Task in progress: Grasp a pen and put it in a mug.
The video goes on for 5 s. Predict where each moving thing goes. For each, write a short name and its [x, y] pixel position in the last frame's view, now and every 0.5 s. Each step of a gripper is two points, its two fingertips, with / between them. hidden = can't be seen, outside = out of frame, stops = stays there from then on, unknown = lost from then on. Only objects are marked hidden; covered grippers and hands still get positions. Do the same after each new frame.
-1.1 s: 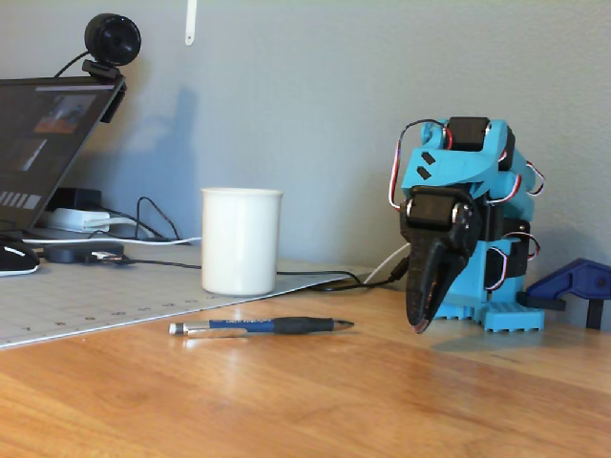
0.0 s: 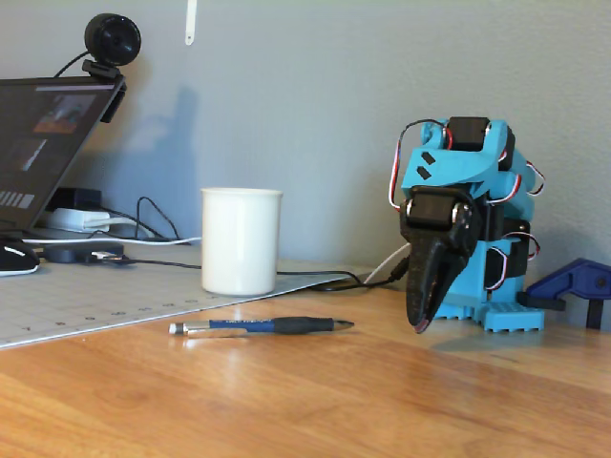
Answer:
blue pen with black grip: [262, 326] [262, 326] [262, 326] [262, 326] [262, 326] [262, 326] [259, 319] [256, 309] [258, 254] [262, 187] [267, 123]
black robot gripper: [421, 330]/[414, 323] [414, 324]/[407, 317] [396, 310]/[389, 301] [314, 278]/[344, 298] [287, 289]/[321, 308] [283, 299]/[305, 313] [284, 304]/[300, 315] [288, 308]/[297, 316] [279, 243]/[285, 252] [267, 162]/[270, 171] [262, 89]/[262, 96]

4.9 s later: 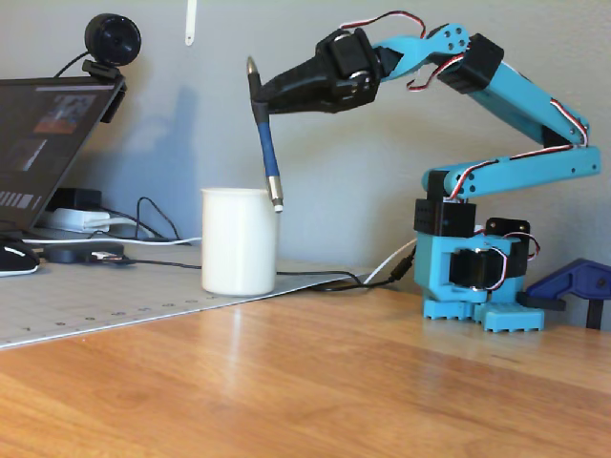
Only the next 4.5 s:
blue pen with black grip: [264, 134] [278, 82] [266, 120] [248, 181] [238, 218] stops
black robot gripper: [257, 97]/[258, 107] [281, 54]/[278, 54] [274, 57]/[269, 52] [259, 72]/[251, 63] [267, 106]/[257, 95] [308, 171]/[300, 160] [349, 235]/[342, 225] [378, 283]/[371, 273] [388, 306]/[379, 297] [397, 324]/[386, 317]

